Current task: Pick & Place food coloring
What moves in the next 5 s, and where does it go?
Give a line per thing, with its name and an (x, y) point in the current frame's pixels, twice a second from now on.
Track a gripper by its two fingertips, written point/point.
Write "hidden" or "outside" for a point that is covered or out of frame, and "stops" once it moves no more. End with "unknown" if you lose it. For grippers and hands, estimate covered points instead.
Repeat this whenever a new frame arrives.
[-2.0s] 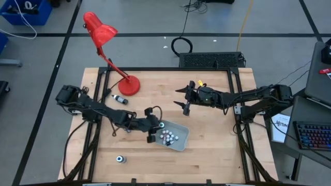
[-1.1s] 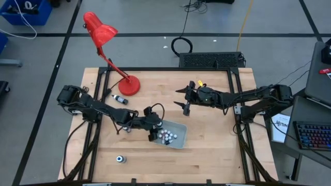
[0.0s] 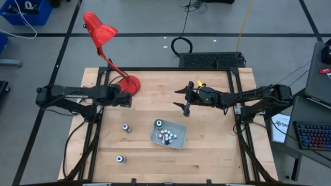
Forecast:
dark food coloring bottle: hidden (120, 99) (120, 99) hidden hidden hidden hidden (157, 106) (162, 110) stops
robot's left gripper: (116, 99)/(123, 100) (118, 99)/(124, 99) (120, 100)/(126, 99) (118, 104)/(124, 103) (120, 107)/(126, 105) (122, 106)/(126, 105) (131, 97)/(135, 98) (156, 107)/(156, 112) (161, 108)/(161, 113) stops
robot's right gripper: (173, 101)/(175, 91) (173, 103)/(175, 94) (174, 106)/(176, 96) (176, 107)/(177, 98) (176, 107)/(178, 98) (177, 108)/(177, 99) (179, 106)/(180, 96) (182, 111)/(182, 101) (175, 112)/(174, 101) (166, 113)/(166, 103) (166, 112)/(165, 103)

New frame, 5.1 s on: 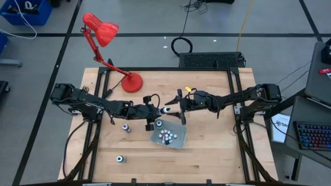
dark food coloring bottle: (163, 111) (164, 110) (165, 110) (168, 114) (175, 125) hidden hidden hidden hidden (182, 132) (182, 132)
robot's left gripper: (162, 110)/(162, 115) (162, 109)/(163, 113) (163, 109)/(163, 114) (164, 107)/(166, 115) (164, 102)/(166, 117) (163, 101)/(165, 115) (163, 101)/(165, 115) (163, 101)/(165, 115) (163, 101)/(165, 115) (150, 112)/(153, 124) (134, 114)/(141, 123)
robot's right gripper: (166, 112)/(165, 104) (166, 111)/(165, 104) (165, 110)/(165, 106) (171, 113)/(171, 109) (180, 126)/(179, 122) (179, 132)/(178, 128) (181, 130)/(180, 127) (182, 132)/(181, 128) (180, 135)/(178, 126) (184, 127)/(182, 118) (187, 116)/(187, 107)

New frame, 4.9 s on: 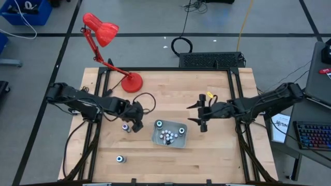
white-capped food coloring bottle: (126, 128) hidden hidden hidden hidden hidden (159, 118) hidden hidden hidden hidden
robot's left gripper: (136, 114)/(142, 124) (123, 119)/(133, 125) (119, 124)/(129, 130) (125, 126)/(131, 131) (124, 127)/(129, 130) (128, 125)/(131, 128) (146, 114)/(147, 118) (163, 119)/(164, 124) (164, 121)/(165, 126) stops

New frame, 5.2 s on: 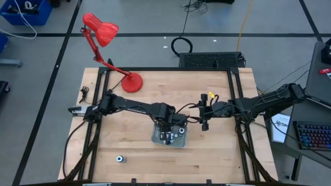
robot's left gripper: (166, 123)/(166, 127) (163, 122)/(163, 126) (162, 123)/(163, 127) (163, 121)/(164, 129) (159, 115)/(161, 126) (140, 138)/(145, 147) (121, 158)/(128, 163) (119, 161)/(126, 166) (119, 163)/(126, 168) (116, 156)/(123, 161) (117, 156)/(124, 160)

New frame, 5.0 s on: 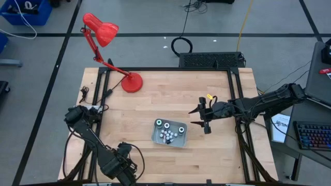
robot's left gripper: (117, 156)/(124, 160) (115, 154)/(123, 159) (116, 155)/(123, 159) (115, 155)/(122, 160) (116, 155)/(123, 160) (114, 156)/(121, 160) (115, 156)/(122, 161) (115, 156)/(121, 160) (119, 155)/(122, 158) (135, 145)/(137, 148) (158, 117)/(160, 121)

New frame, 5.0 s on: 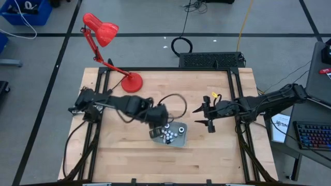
robot's left gripper: (158, 117)/(160, 121) (169, 117)/(169, 121) (171, 121)/(171, 126) (171, 124)/(171, 128) (171, 124)/(171, 128) (172, 123)/(172, 128) (173, 124)/(174, 129) (173, 124)/(173, 129) (172, 125)/(172, 132) (175, 121)/(174, 132) (153, 112)/(153, 125)
robot's right gripper: (194, 120)/(193, 112) (196, 117)/(196, 110) (196, 118)/(196, 110) (196, 118)/(196, 110) (196, 118)/(196, 110) (196, 118)/(196, 110) (196, 118)/(196, 110) (196, 118)/(196, 110) (196, 118)/(196, 110) (197, 117)/(196, 109) (205, 114)/(205, 106)

